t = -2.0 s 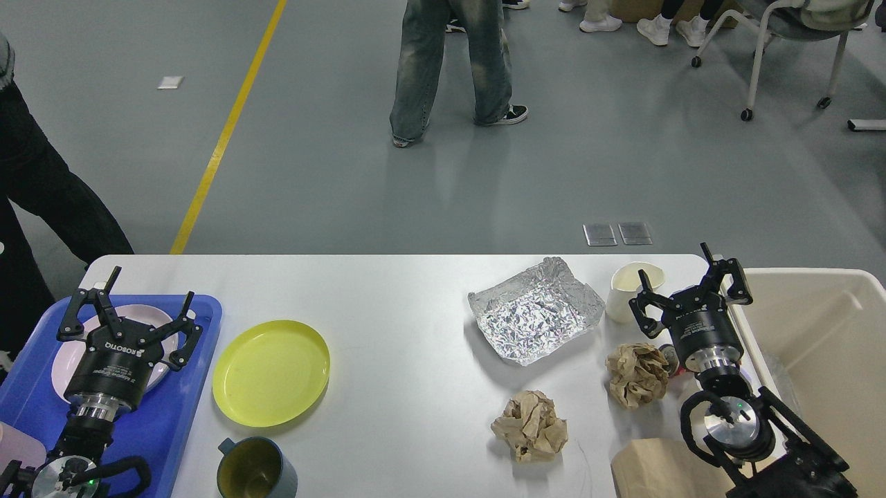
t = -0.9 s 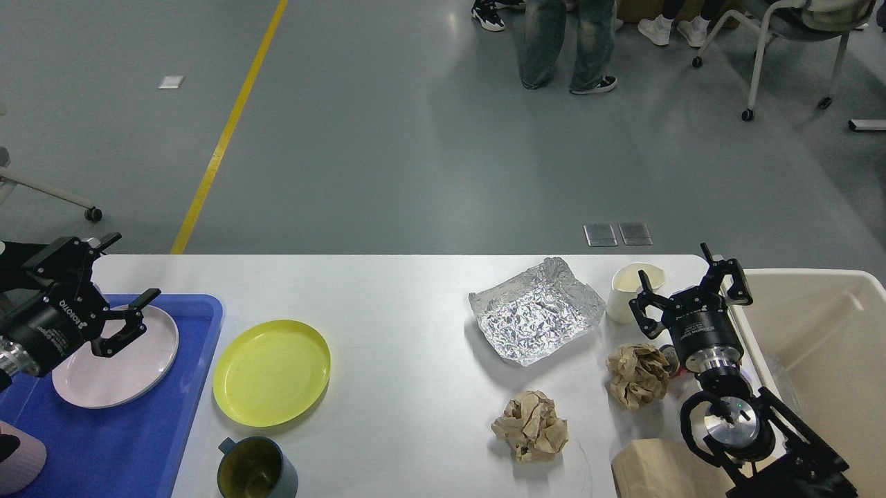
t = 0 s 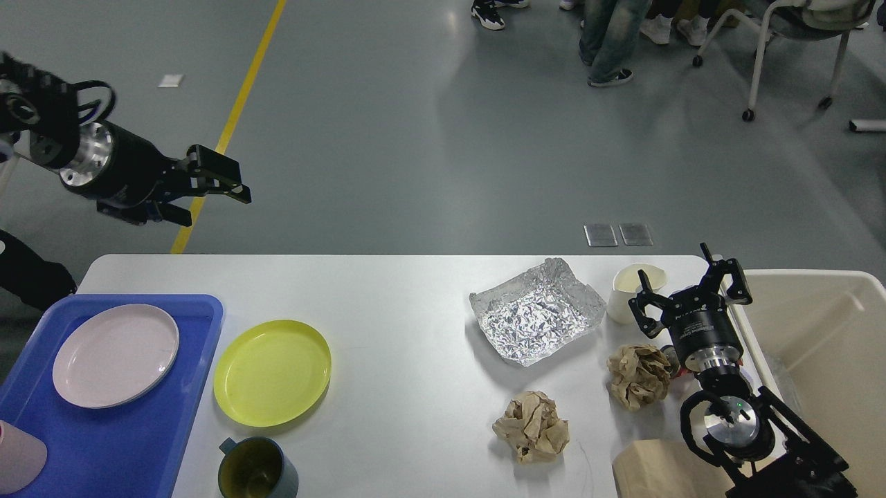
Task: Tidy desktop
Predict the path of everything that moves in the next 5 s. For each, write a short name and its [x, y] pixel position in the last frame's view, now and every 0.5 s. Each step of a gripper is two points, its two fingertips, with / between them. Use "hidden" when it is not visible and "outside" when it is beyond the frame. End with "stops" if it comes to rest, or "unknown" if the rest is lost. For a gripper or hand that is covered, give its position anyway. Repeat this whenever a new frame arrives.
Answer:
dark teal mug: [256, 469] [256, 469] [256, 469] [256, 469] [256, 469] [256, 469] [256, 469] [256, 469] [257, 469] [256, 451] [235, 374]
robot's left gripper: [252, 193]/[196, 213] [323, 249]/[247, 250] [321, 274]/[233, 280] [318, 312]/[238, 319] [302, 409]/[237, 419] [251, 462]/[191, 486] [253, 470]/[194, 496] [251, 477]/[216, 493] [236, 487]/[236, 487] [231, 476]/[231, 476] [203, 382]/[203, 382]

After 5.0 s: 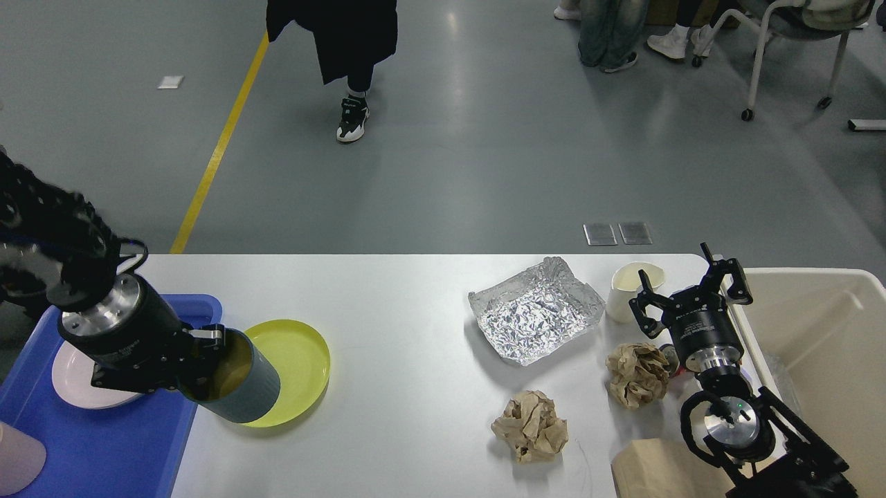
dark teal mug: [235, 376] [229, 340] [184, 372] [129, 424] [100, 454] [96, 465] stops
robot's left gripper: [205, 389]/[205, 389] [201, 345]/[201, 345] [112, 359]/[112, 359] [80, 424]/[80, 424] [58, 467]/[57, 467] [81, 466]/[37, 483] [79, 474]/outside [73, 344]/outside [256, 258]/[170, 269] [292, 287]/[208, 297] [279, 298]/[216, 324]

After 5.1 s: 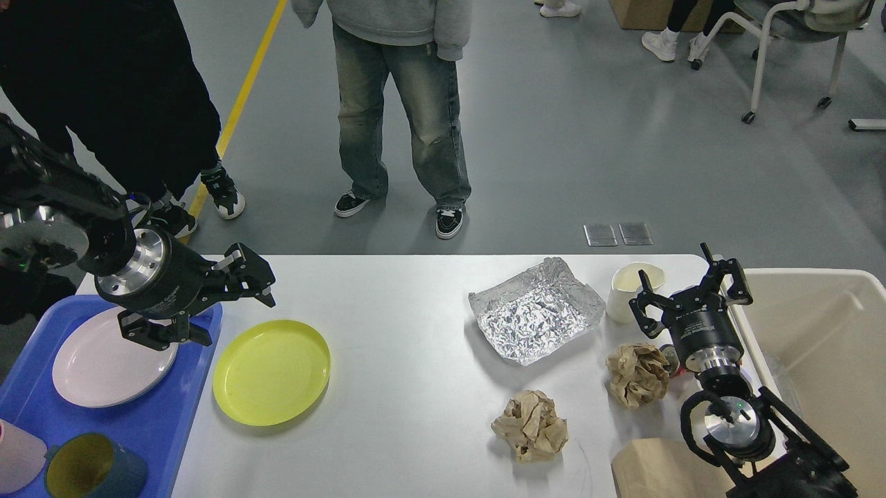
yellow plate: [271, 372] [271, 372] [271, 372] [272, 372] [272, 371] [273, 371] [279, 369] [274, 341] [275, 290] [270, 283] [170, 269]
robot's left gripper: [274, 300]/[215, 333] [264, 346]/[226, 393] [250, 384]/[223, 435] [246, 393]/[227, 432] [248, 401]/[238, 424] [245, 413]/[240, 424] [253, 422]/[253, 422] [248, 406]/[248, 406] [221, 332]/[221, 332] [213, 322]/[213, 322] [114, 313]/[114, 313]

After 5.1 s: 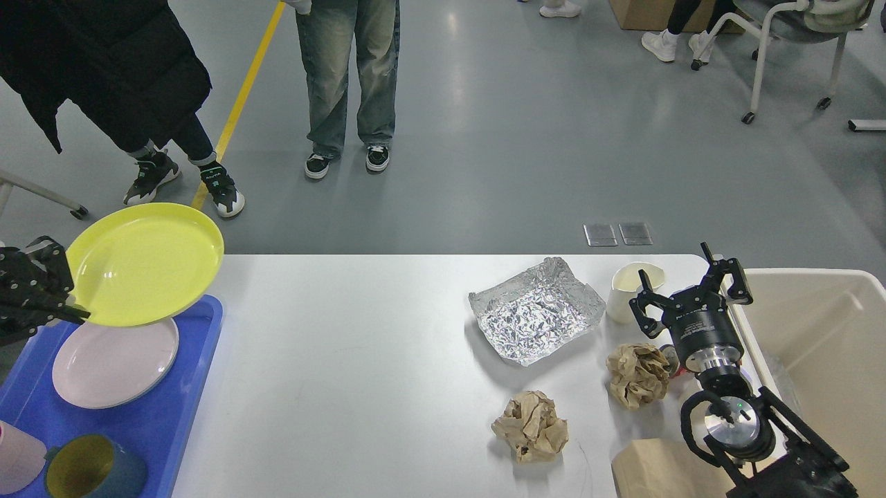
yellow plate: [143, 264] [111, 284] [103, 313] [100, 338] [113, 347] [119, 354] stops
robot's left gripper: [83, 314]/[83, 314] [23, 370]/[23, 370] [15, 376]/[15, 376] [60, 387]/[60, 387] [82, 374]/[61, 409] [75, 366]/[41, 421] [59, 334]/[15, 387] [84, 285]/[39, 335] [160, 228]/[129, 283] [199, 184]/[205, 245] [173, 134]/[227, 175]

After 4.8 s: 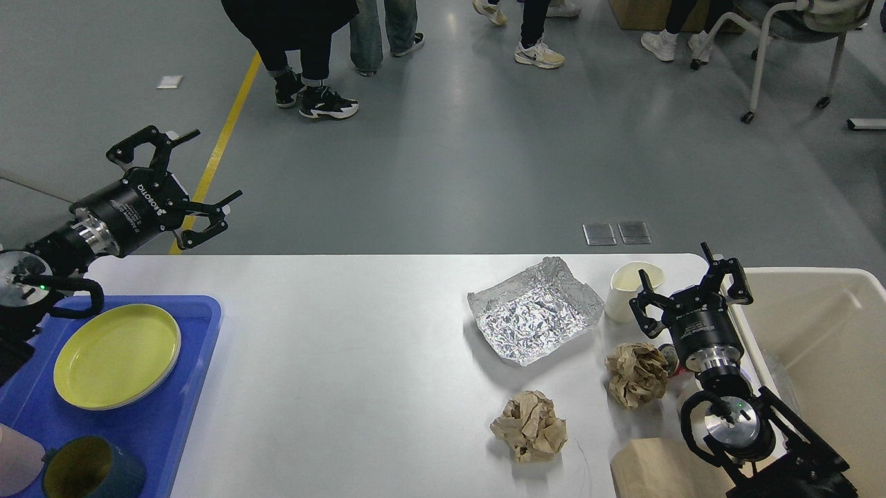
robot's left gripper: [198, 134]/[239, 186] [161, 180]/[225, 207] [173, 203]/[236, 226] [178, 211]/[239, 234] [186, 234]/[244, 254] [174, 242]/[236, 257] stops
robot's right gripper: [698, 242]/[643, 267] [699, 242]/[643, 267] [698, 242]/[643, 267] [698, 242]/[643, 267] [698, 242]/[643, 267] [698, 242]/[643, 267] [699, 242]/[643, 267] [698, 242]/[643, 267] [698, 242]/[642, 267] [746, 238]/[683, 256] [712, 247]/[656, 272]

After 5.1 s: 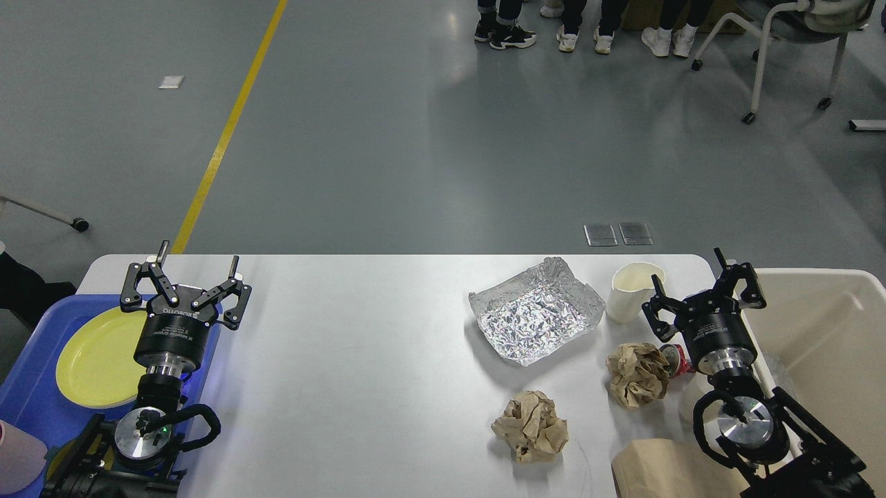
robot's right gripper: [711, 248]/[655, 273] [712, 233]/[657, 261] [732, 184]/[674, 218] [659, 159]/[645, 215] [588, 193]/[623, 237] [575, 261]/[652, 264] [596, 349]/[679, 337] [615, 433]/[690, 421] outside/[709, 494] outside outside

